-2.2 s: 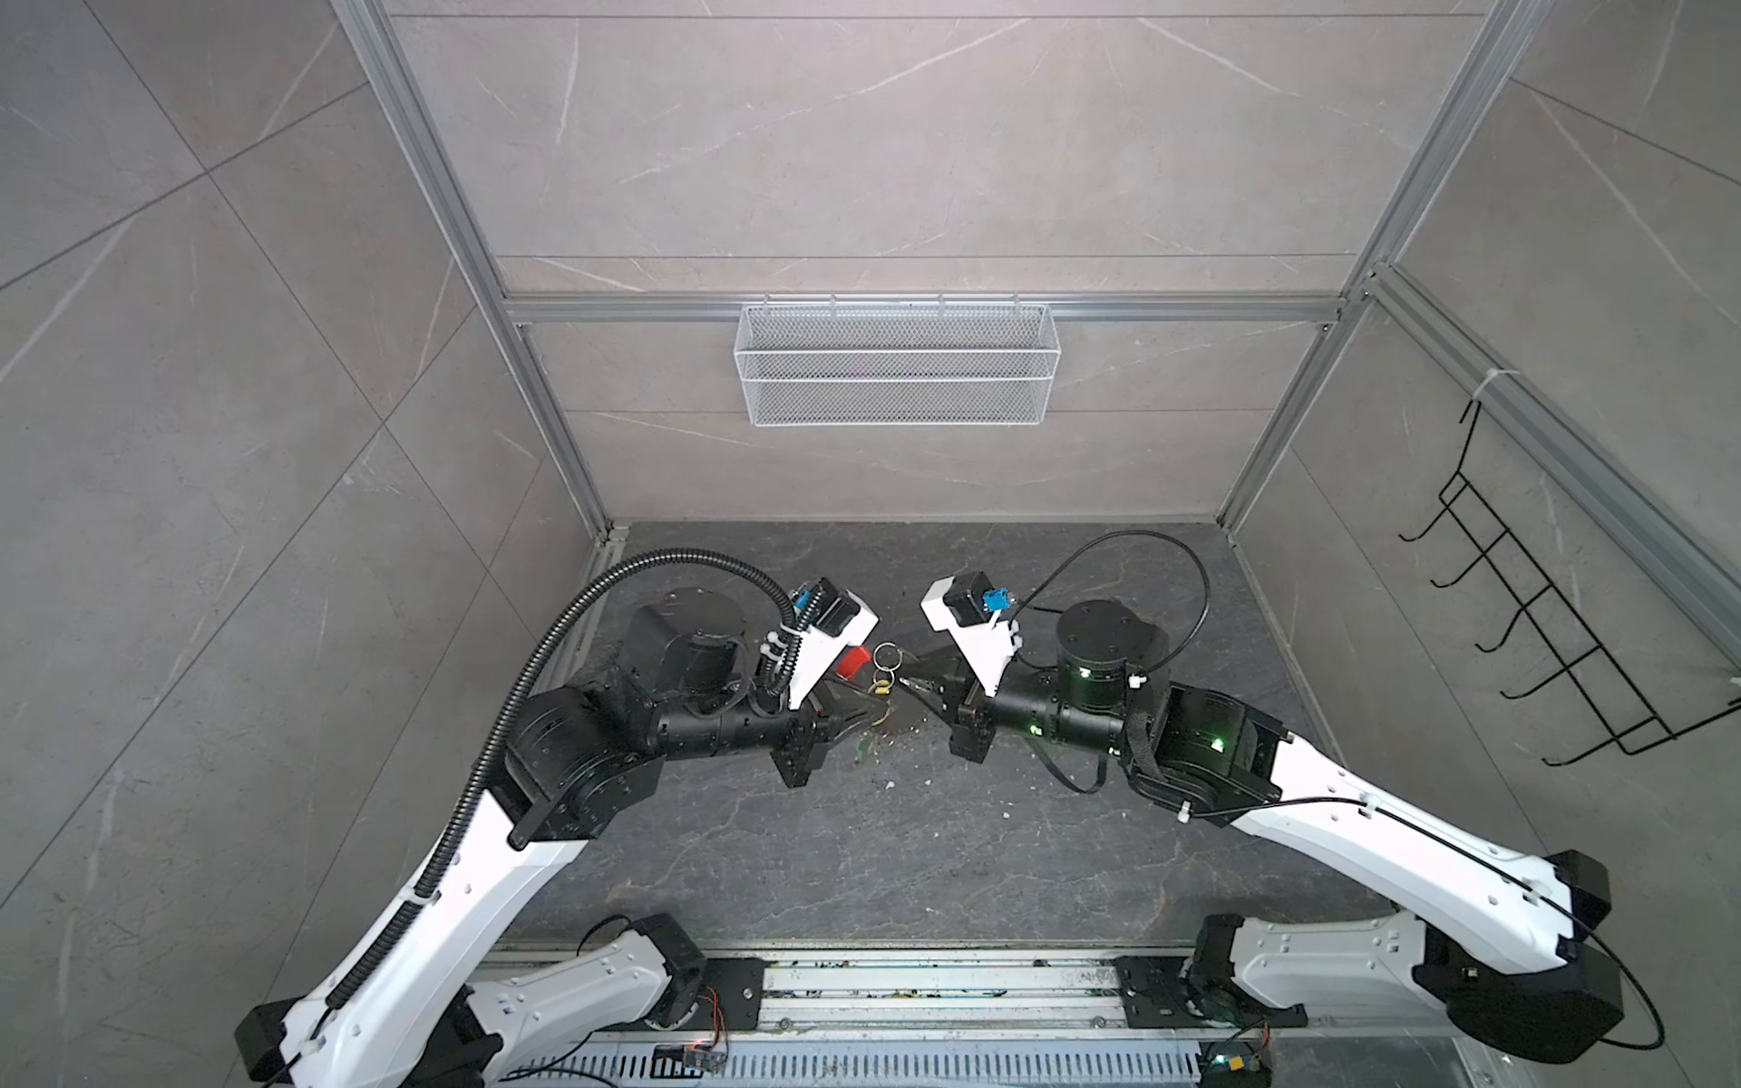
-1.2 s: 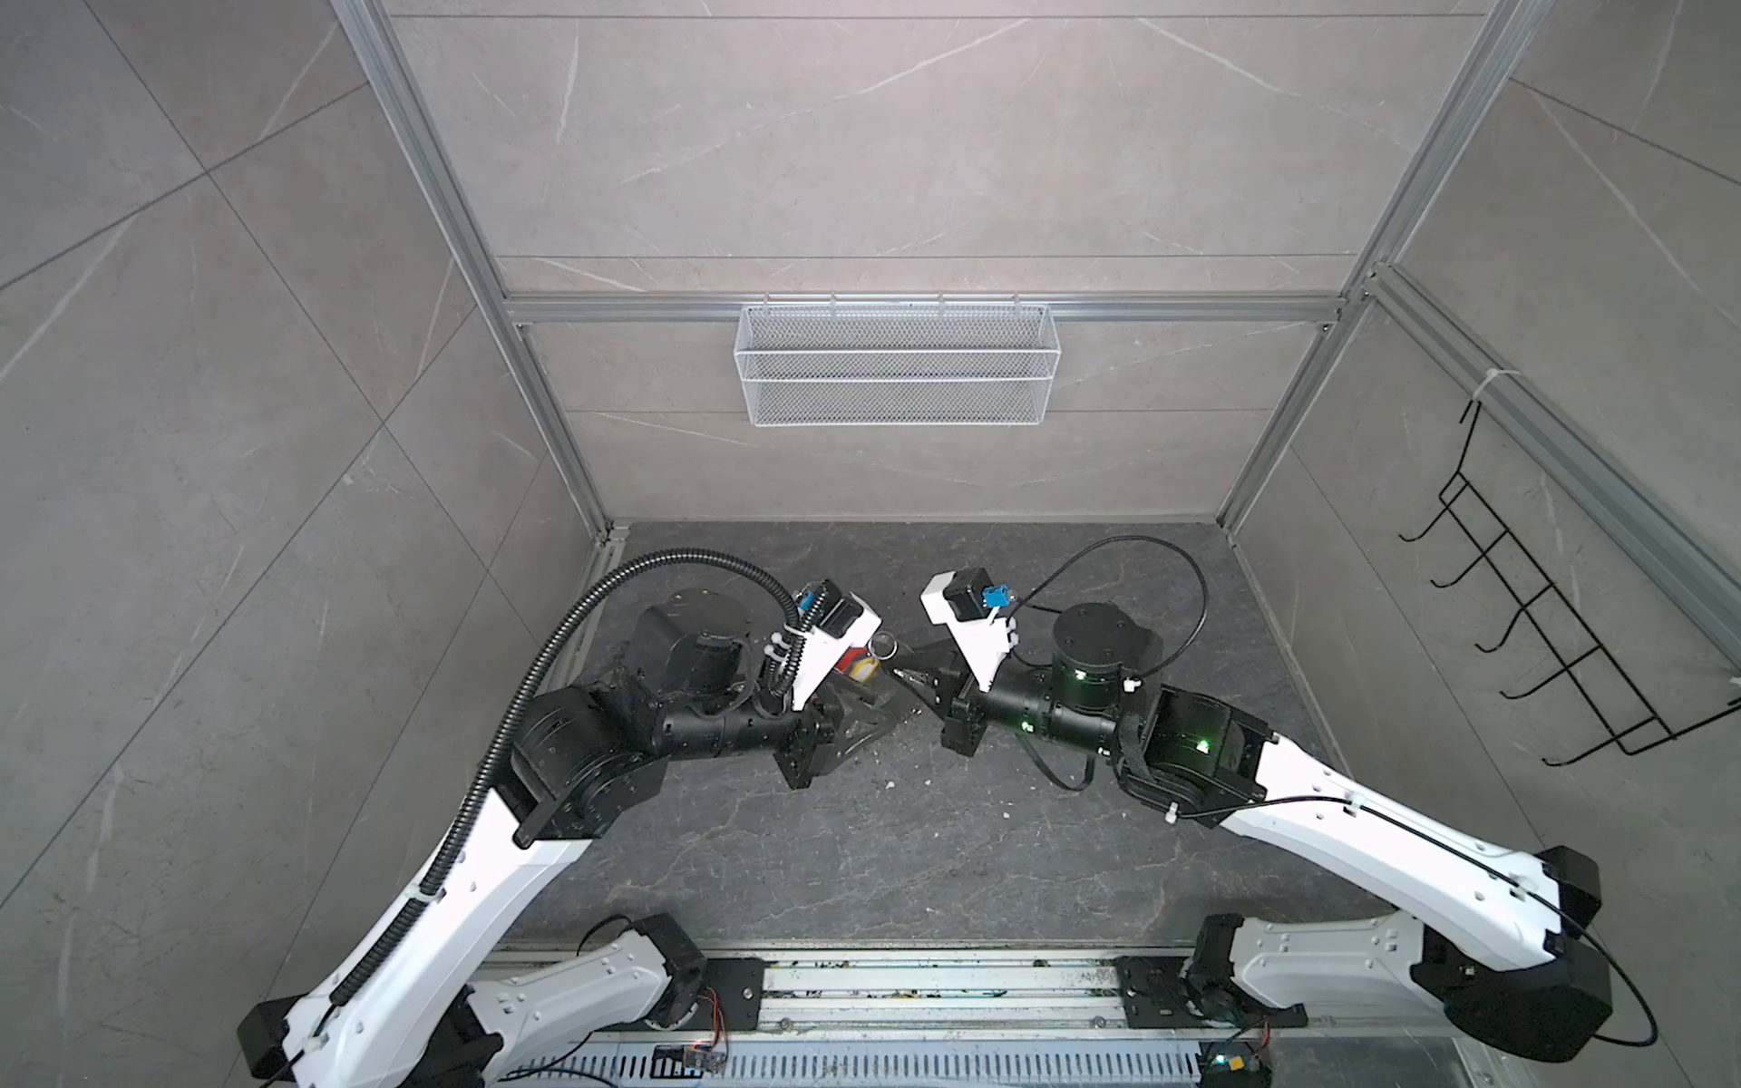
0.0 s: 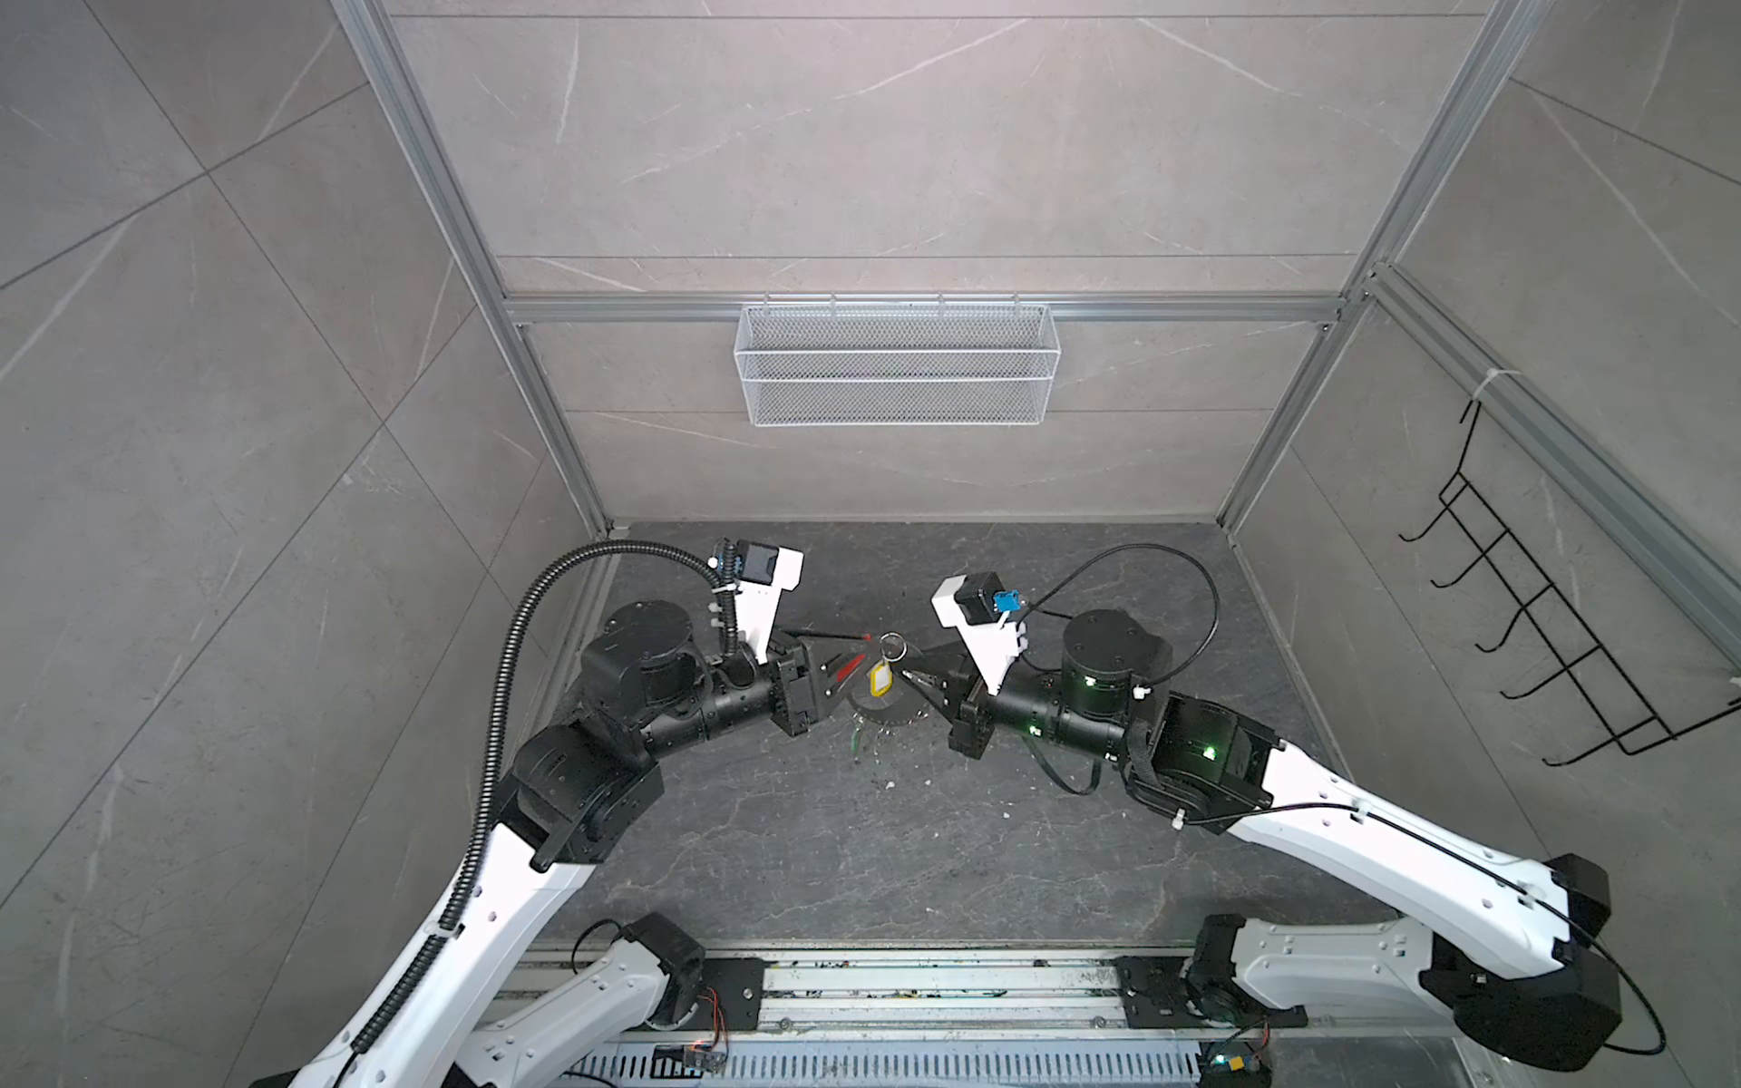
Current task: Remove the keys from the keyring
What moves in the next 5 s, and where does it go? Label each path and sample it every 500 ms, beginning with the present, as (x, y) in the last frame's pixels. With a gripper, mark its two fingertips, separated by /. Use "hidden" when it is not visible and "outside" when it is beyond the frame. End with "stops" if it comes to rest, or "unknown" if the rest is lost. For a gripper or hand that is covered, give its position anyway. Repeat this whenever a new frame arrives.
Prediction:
large metal keyring with red grip: (881, 683) (881, 683) (881, 684) (883, 693) (890, 702) (895, 711) (902, 727) (911, 745) stops
key with yellow tag: (879, 677) (879, 676) (882, 673) (888, 682) (885, 692) (885, 700) (894, 717) (903, 735) (903, 737) (902, 736) (899, 724)
key with green tag: (857, 734) (854, 737) (857, 740) (857, 743) (890, 744) (910, 750) (909, 766) (913, 787) (916, 798) (915, 793) (901, 781)
left gripper: (876, 656)/(865, 636) (889, 647)/(881, 638) (885, 647)/(880, 642) (886, 652)/(880, 645) (887, 663)/(881, 657) (893, 676)/(888, 669) (903, 692)/(899, 683) (911, 709)/(908, 700) (909, 713)/(906, 704) (908, 712)/(905, 703) (891, 711)/(886, 697)
right gripper: (895, 661)/(898, 669) (895, 661)/(898, 669) (898, 654)/(889, 675) (911, 666)/(889, 705) (941, 652)/(918, 681) (951, 625)/(936, 642) (936, 647)/(932, 666) (918, 685)/(924, 707) (906, 701)/(910, 719) (905, 703)/(908, 713) (906, 694)/(909, 702)

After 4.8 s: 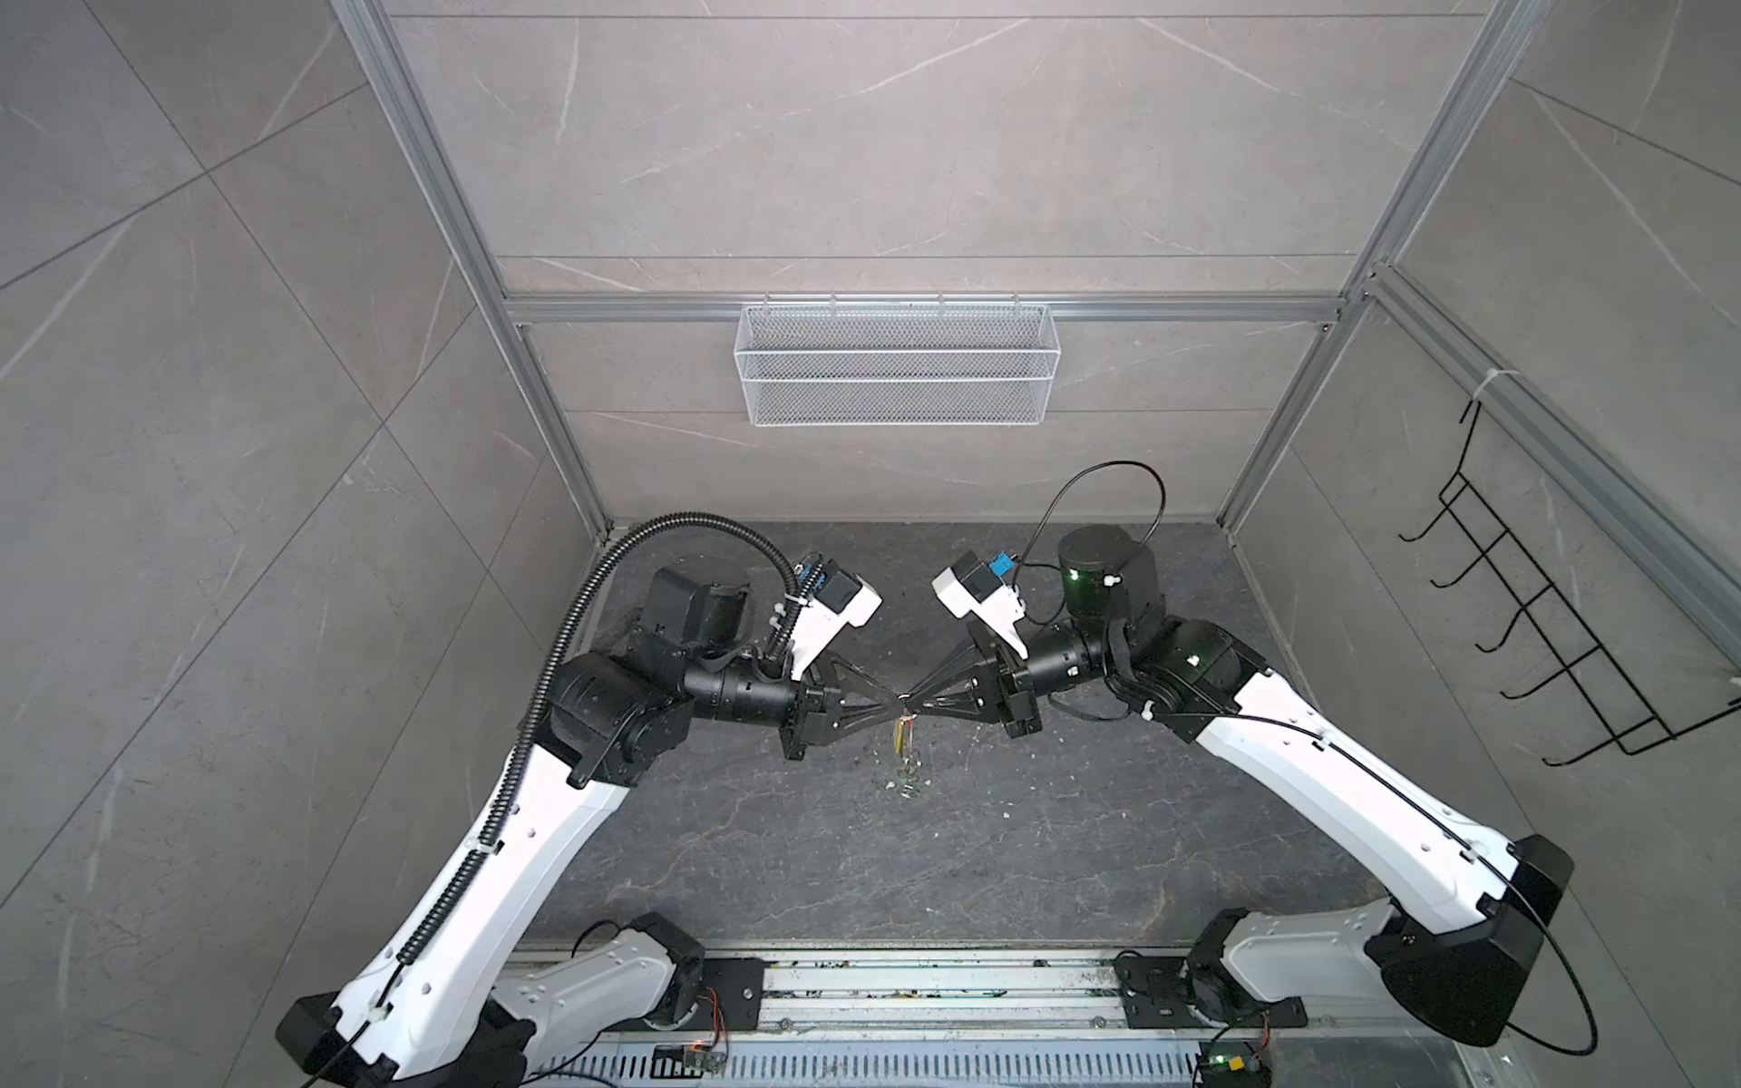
large metal keyring with red grip: (906, 745) (909, 737) (914, 729) (914, 724) (906, 713) (902, 699) (904, 689) (906, 684) (910, 707) (916, 714) (917, 721)
key with yellow tag: (900, 734) (898, 707) (895, 691) (902, 696) (889, 688) (889, 685) (899, 686) (901, 669) (907, 688) stops
key with green tag: (903, 783) (898, 778) (914, 772) (919, 765) (895, 762) (898, 746) (908, 733) (911, 730) (911, 751) (920, 754) (910, 772)
left gripper: (906, 710)/(903, 702) (868, 713)/(860, 691) (887, 696)/(873, 675) (906, 694)/(900, 682) (900, 688)/(895, 680) (899, 685)/(893, 677) (907, 685)/(901, 676) (911, 714)/(899, 697) (907, 710)/(896, 687) (908, 697)/(898, 678) (904, 681)/(894, 661)
right gripper: (903, 702)/(906, 710) (911, 683)/(914, 691) (909, 675)/(911, 683) (909, 670)/(911, 680) (906, 658)/(909, 666) (902, 643)/(905, 651) (900, 632)/(903, 642) (900, 629)/(903, 640) (907, 652)/(910, 663) stops

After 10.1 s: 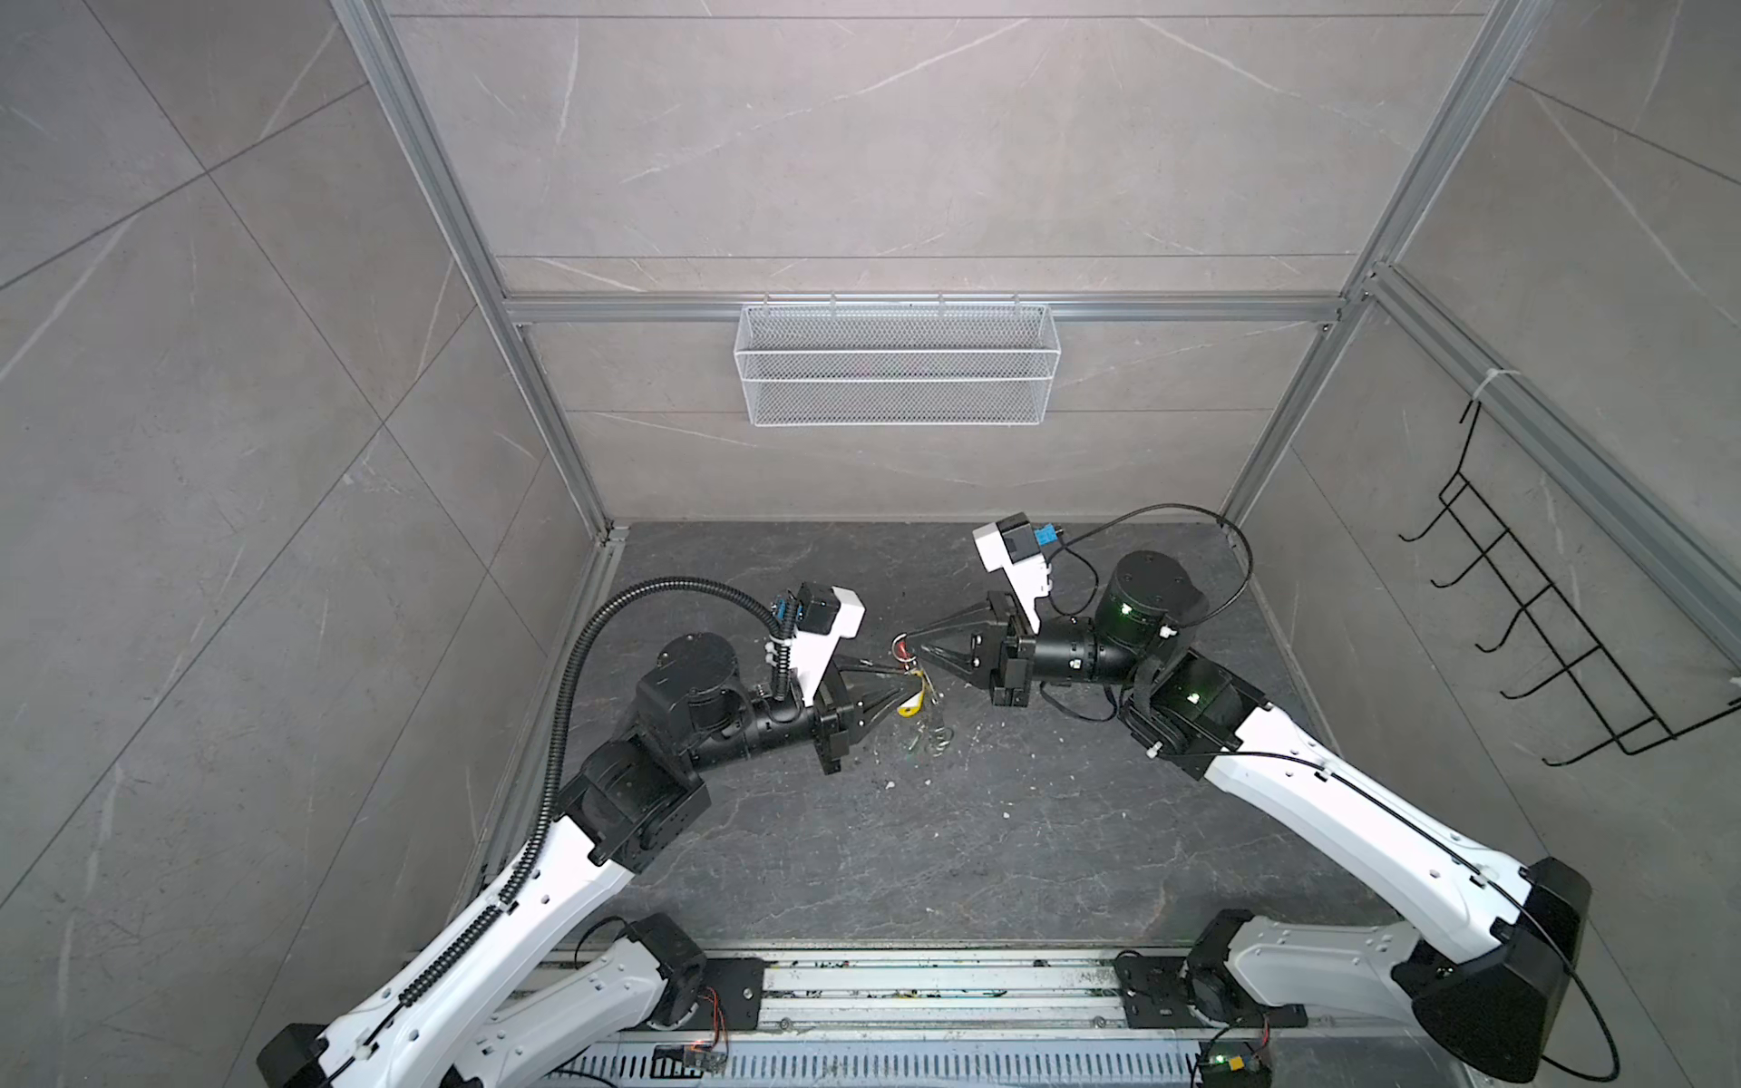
key with yellow tag: (911, 699) (916, 685) (912, 686) (906, 689) (895, 712) (881, 747) (868, 783) (862, 797) stops
key with green tag: (936, 740) (913, 710) (912, 710) (915, 718) (917, 727) (918, 737) (919, 747) (911, 755) (906, 758) (923, 764) (934, 745)
left gripper: (919, 683)/(911, 672) (924, 669)/(916, 658) (920, 669)/(912, 658) (914, 673)/(906, 662) (909, 683)/(898, 669) (905, 698)/(889, 678) (902, 712)/(880, 687) (917, 722)/(884, 691) (922, 713)/(893, 687) (911, 692)/(888, 679) (889, 672)/(876, 663)
right gripper: (903, 634)/(906, 645) (899, 625)/(901, 633) (897, 624)/(899, 633) (896, 625)/(898, 635) (900, 632)/(903, 642) (910, 642)/(912, 651) (919, 652)/(921, 660) (920, 645)/(923, 656) (906, 653)/(909, 662) (911, 653)/(910, 663) (941, 653)/(925, 672)

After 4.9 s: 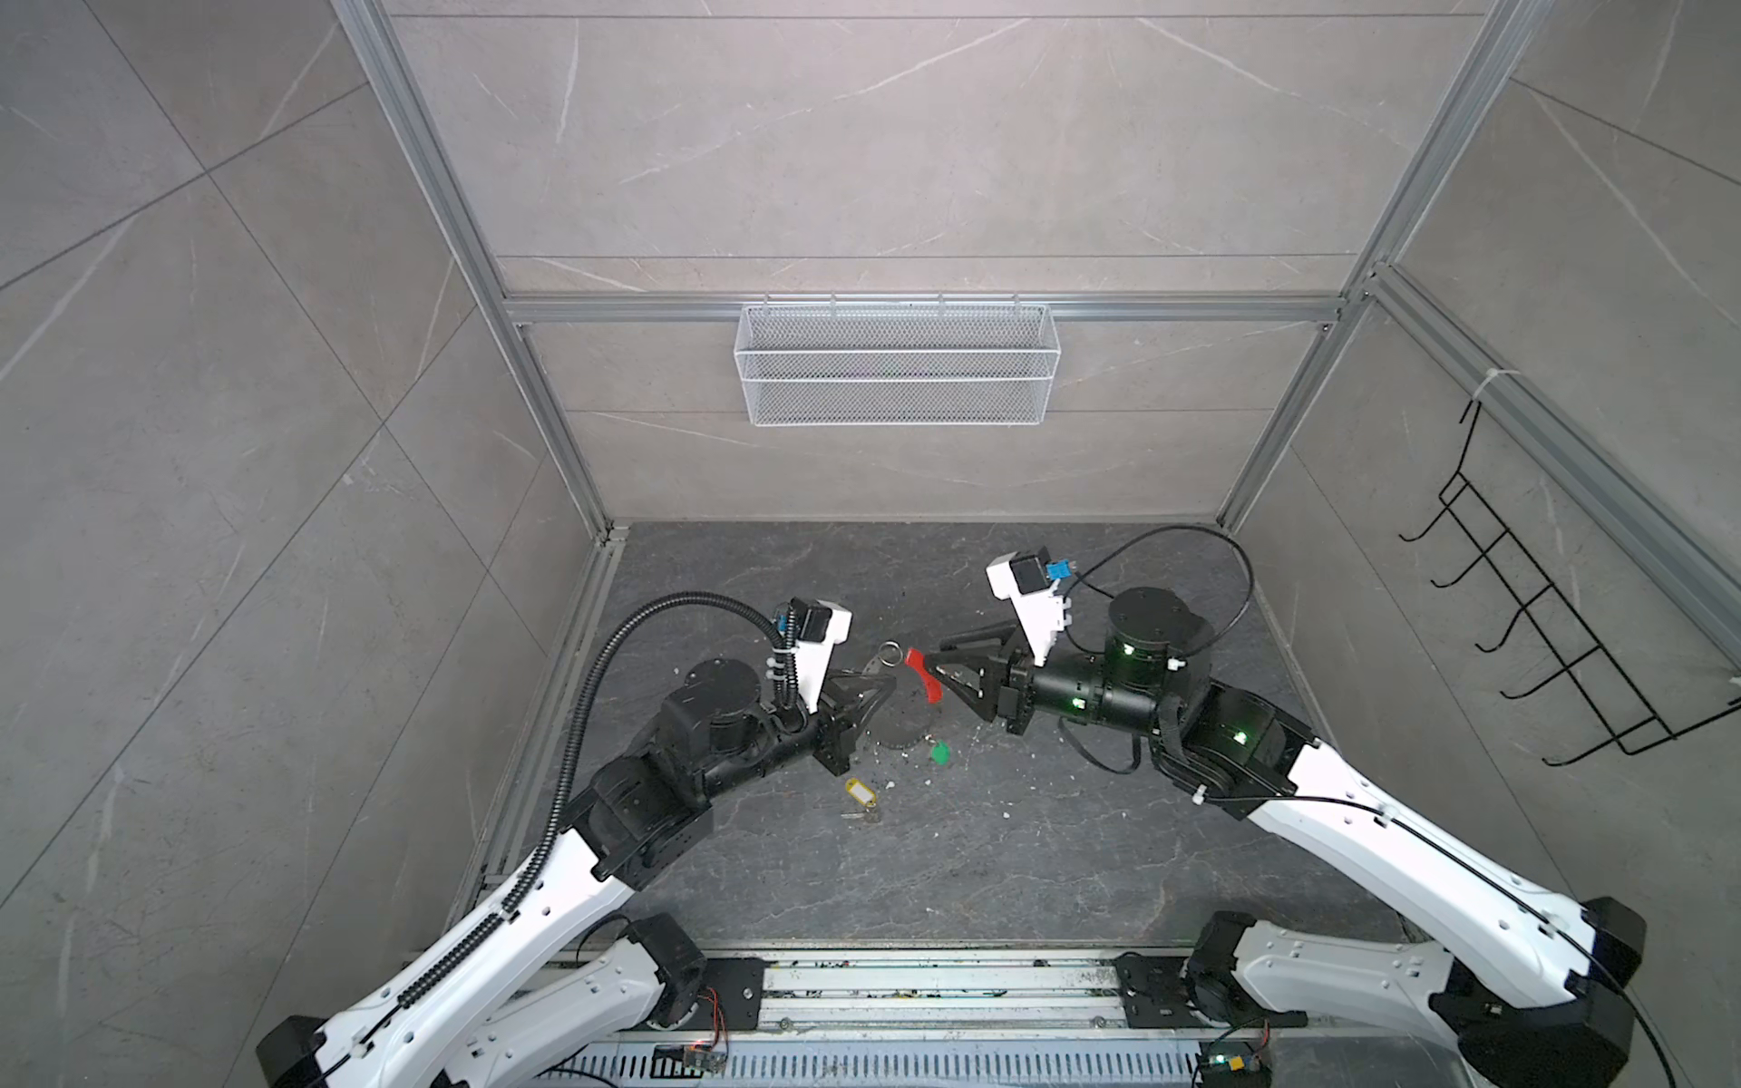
large metal keyring with red grip: (900, 699) (868, 666) (866, 664) (865, 664) (861, 666) (855, 669) (849, 672) (860, 672) (862, 664) stops
key with green tag: (939, 751) (917, 721) (901, 725) (890, 725) (889, 721) (894, 717) (898, 713) (906, 718) (909, 718) (919, 704) (922, 707)
left gripper: (898, 675)/(884, 666) (854, 661)/(843, 647) (850, 655)/(839, 643) (849, 653)/(838, 642) (844, 655)/(834, 643) (835, 659)/(826, 645) (827, 664)/(819, 647) (830, 672)/(819, 656) (835, 661)/(824, 647) (841, 647)/(830, 634) (847, 650)/(839, 636)
right gripper: (941, 642)/(925, 661) (941, 699)/(925, 718) (922, 693)/(909, 714) (908, 697)/(900, 713) (904, 701)/(899, 711) (905, 698)/(901, 709) (906, 696)/(903, 707) (909, 696)/(906, 707) (914, 688)/(909, 704) stops

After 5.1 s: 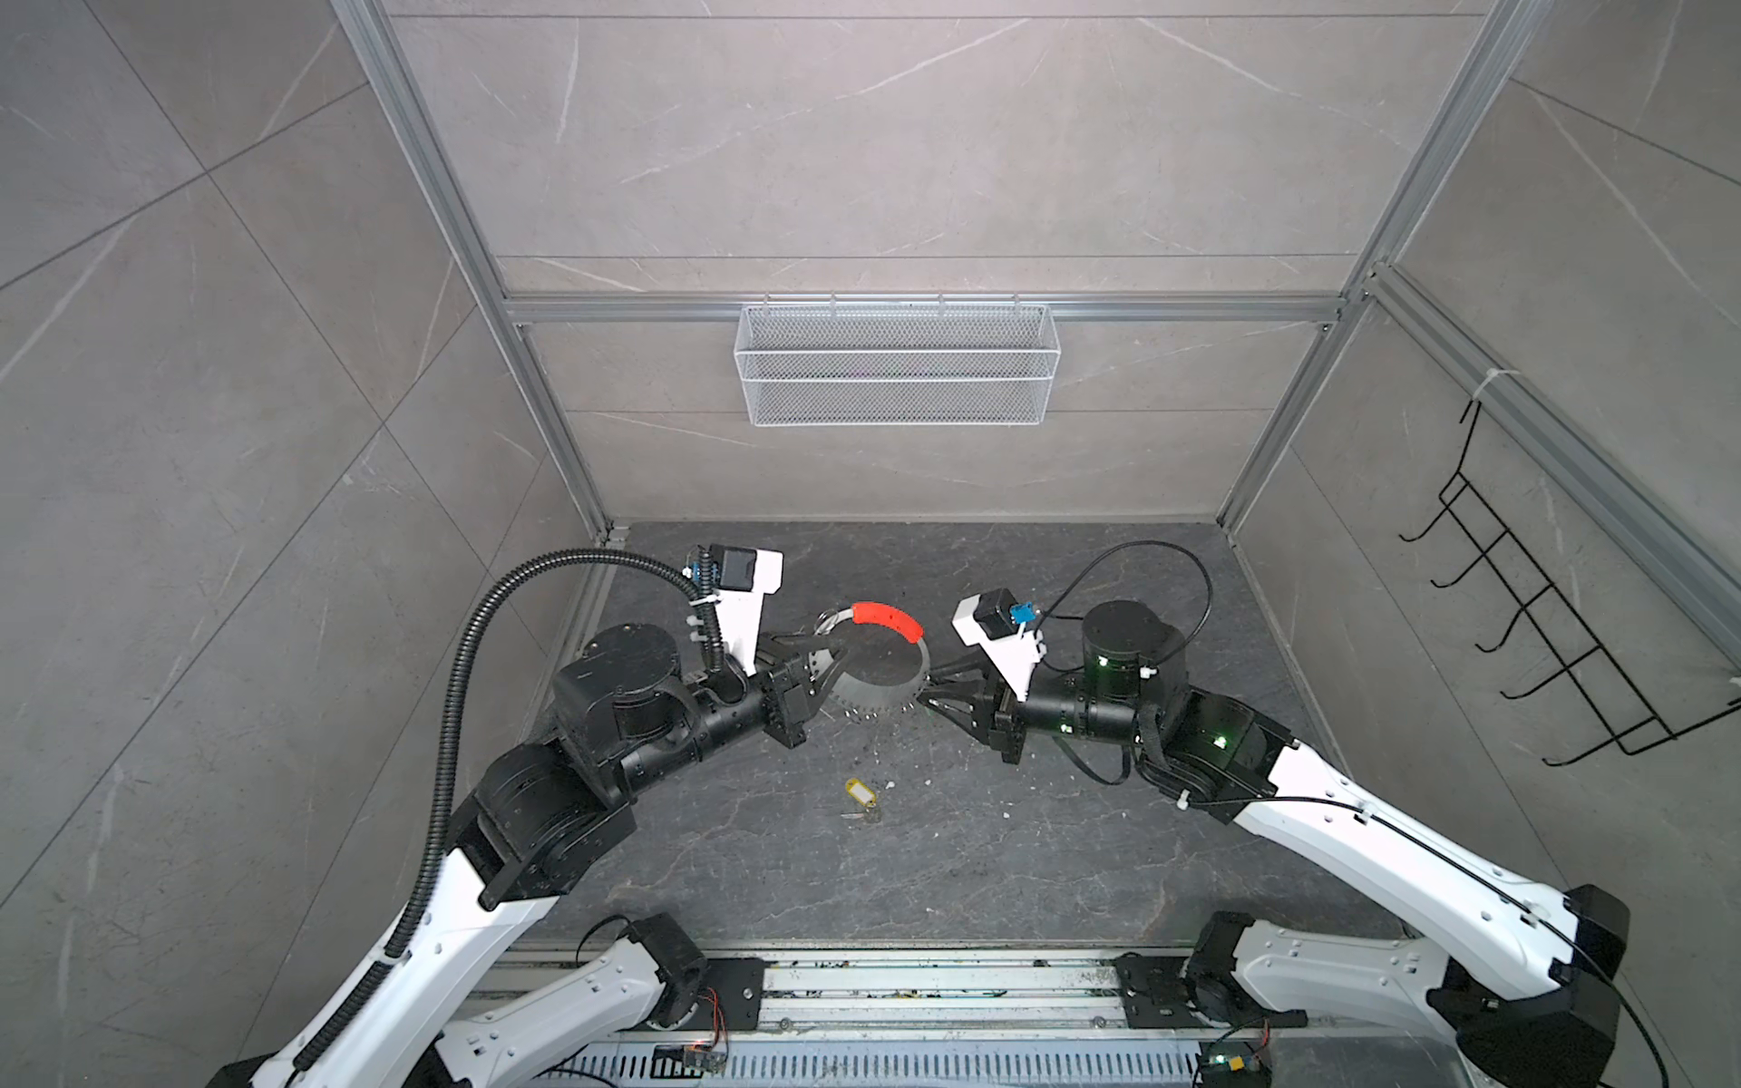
large metal keyring with red grip: (873, 658) (873, 658) (862, 675) (857, 713) (868, 731) (870, 770) (878, 773) (883, 775) (886, 765) stops
key with green tag: (922, 707) (928, 715) (933, 702) (922, 724) (919, 739) (919, 764) (917, 762) (921, 762) (925, 755) stops
left gripper: (849, 650)/(841, 636) (849, 650)/(841, 636) (824, 680)/(808, 647) (815, 695)/(788, 668) (850, 697)/(832, 670) (894, 725)/(897, 703) (908, 724)/(911, 707) (909, 731)/(914, 710) (898, 727)/(897, 707) (909, 718)/(906, 707) (911, 716)/(908, 707)
right gripper: (925, 683)/(919, 699) (925, 683)/(922, 691) (930, 675)/(928, 683) (921, 696)/(919, 707) (916, 711)/(916, 719) (912, 729)/(912, 740) (911, 729)/(911, 740) (916, 727)/(916, 737) (915, 715)/(915, 726) stops

